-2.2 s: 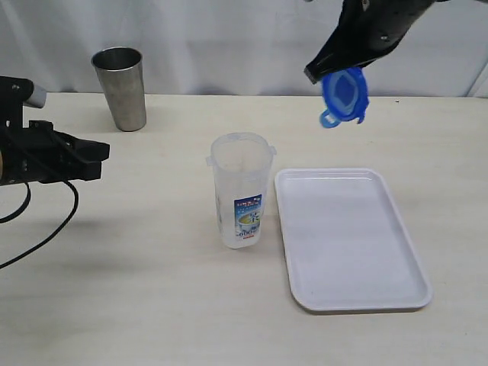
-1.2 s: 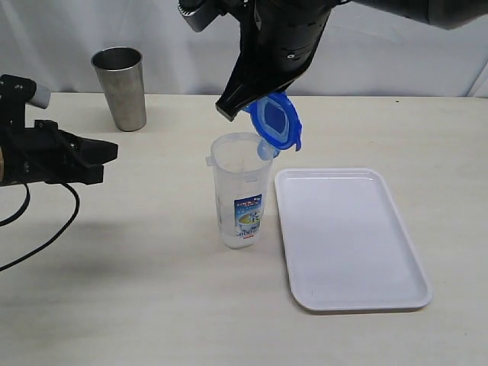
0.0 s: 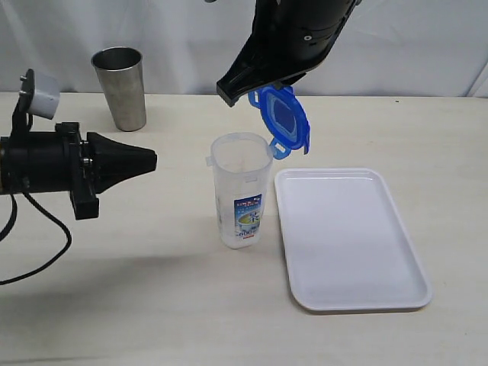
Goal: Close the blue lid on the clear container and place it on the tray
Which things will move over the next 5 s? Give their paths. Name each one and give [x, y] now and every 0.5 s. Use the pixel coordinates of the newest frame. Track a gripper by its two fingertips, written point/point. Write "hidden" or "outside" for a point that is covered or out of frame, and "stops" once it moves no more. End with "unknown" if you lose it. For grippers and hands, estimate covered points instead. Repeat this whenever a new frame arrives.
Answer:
blue lid: [284, 118] [281, 118] [267, 122] [259, 129] [255, 133] [253, 137] [250, 141] [246, 141] [247, 144] [247, 147] [249, 148]
robot's left gripper: [157, 160]/[157, 160] [183, 174]/[183, 174] [185, 171]/[185, 171] [184, 171]/[184, 171] [184, 169]/[184, 170] stops
robot's right gripper: [275, 84]/[279, 81] [272, 85]/[275, 82] [251, 93]/[255, 91] [239, 104]/[243, 101] [230, 113]/[234, 111] [223, 120]/[227, 118] [213, 138]/[217, 136] [208, 135]/[212, 133] [212, 148]/[216, 146] [207, 153]/[210, 151] [214, 157]/[218, 155]

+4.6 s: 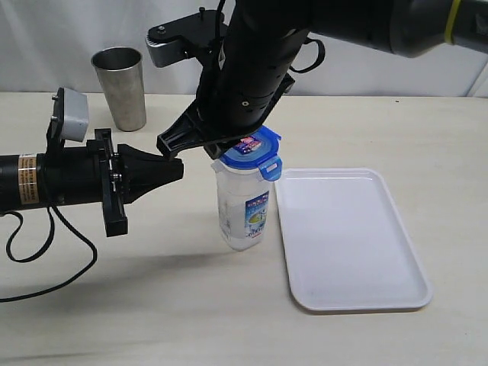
robot's left gripper: [184, 168]/[184, 168] [183, 166]/[183, 166] [183, 166]/[183, 166] [183, 166]/[183, 166] [183, 166]/[183, 166] [182, 166]/[182, 166] [172, 149]/[172, 149] [176, 165]/[176, 165] [179, 177]/[179, 178] [178, 175]/[179, 175] [174, 154]/[174, 154]
robot's right gripper: [209, 152]/[213, 150] [214, 157]/[217, 155] [210, 156]/[217, 152] [204, 160]/[223, 149] [196, 161]/[214, 150] [187, 139]/[206, 128] [295, 71]/[299, 69] [317, 121]/[320, 120] [285, 118]/[287, 117] [280, 128]/[282, 127] [328, 125]/[329, 125]

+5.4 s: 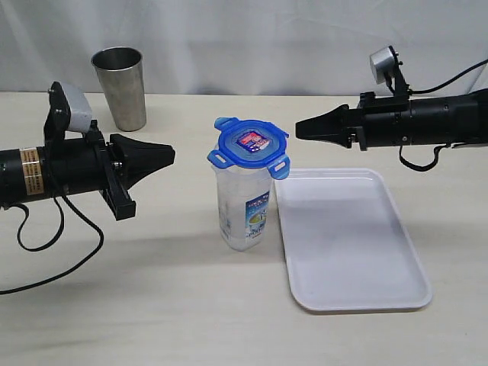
blue lid: [252, 143] [252, 143] [250, 142] [241, 139] [196, 180] [194, 178] [194, 178] [195, 178] [194, 178] [182, 183] [170, 187]
robot's left gripper: [173, 154]/[173, 154] [173, 154]/[173, 154] [173, 152]/[173, 152] [171, 147]/[171, 147] [143, 124]/[143, 124] [147, 176]/[168, 176] [160, 190]/[180, 188] [171, 178]/[182, 181] [193, 159]/[193, 159] [188, 180]/[188, 180] [153, 201]/[153, 201]
robot's right gripper: [293, 133]/[294, 133] [292, 132]/[293, 132] [294, 132]/[294, 132] [276, 139]/[277, 139] [294, 129]/[295, 129] [327, 125]/[333, 125] stops

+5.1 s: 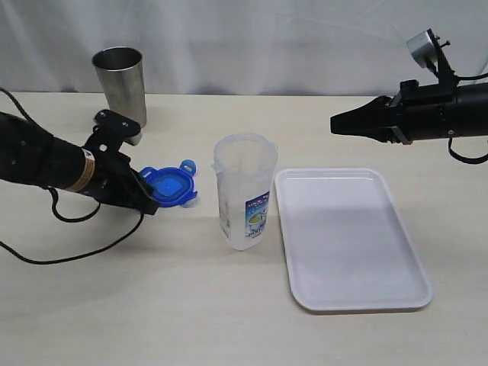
blue lid: [168, 188] [168, 188] [168, 188] [168, 188] [168, 188] [161, 167] [143, 151] [117, 227] [119, 231] [118, 230] [107, 245]
robot's left gripper: [151, 193]/[151, 193] [148, 178]/[162, 184] [172, 194]/[189, 217] [177, 189]/[193, 214] [187, 189]/[199, 208] [176, 184]/[180, 189] [163, 136]/[169, 140] [137, 230]/[142, 234] [140, 235]/[155, 250] [138, 237]/[153, 256] [138, 243]/[145, 252]

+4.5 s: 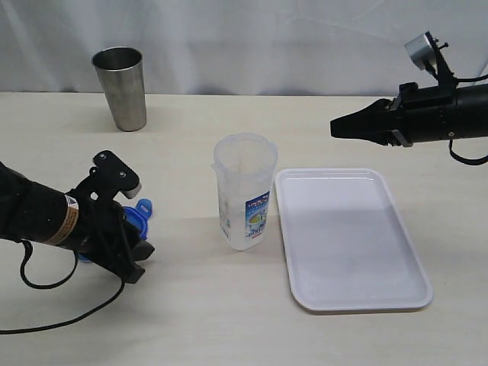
blue lid: [118, 230] [106, 246] [99, 255] [99, 255] [99, 255] [105, 254] [121, 243] [136, 196] [168, 122] [210, 86] [240, 84]
robot's left gripper: [136, 236]/[151, 255] [138, 245]/[145, 253] [141, 223]/[141, 223] [100, 199]/[124, 212] [82, 211]/[108, 220] [104, 219]/[121, 226] [112, 220]/[113, 221] [116, 174]/[118, 175] [148, 90]/[149, 91] [213, 71]/[215, 74] [227, 52]/[229, 55]

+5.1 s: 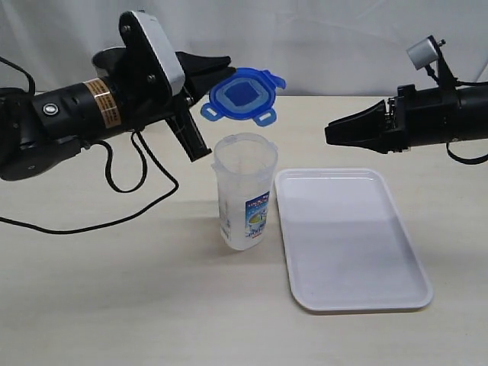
blue lid: [242, 95] [250, 118] [251, 116] [252, 115] [252, 114] [252, 114] [250, 120] [247, 128] [244, 136] [241, 140] [242, 143]
robot's left gripper: [233, 65]/[234, 68] [251, 82]/[252, 85] [250, 74]/[251, 77] [246, 86]/[247, 89] [249, 84]/[250, 87] [247, 90]/[248, 93] [243, 103]/[243, 106] [239, 138]/[240, 141] [238, 156]/[238, 159] [238, 156]/[238, 159] [235, 162]/[235, 165]

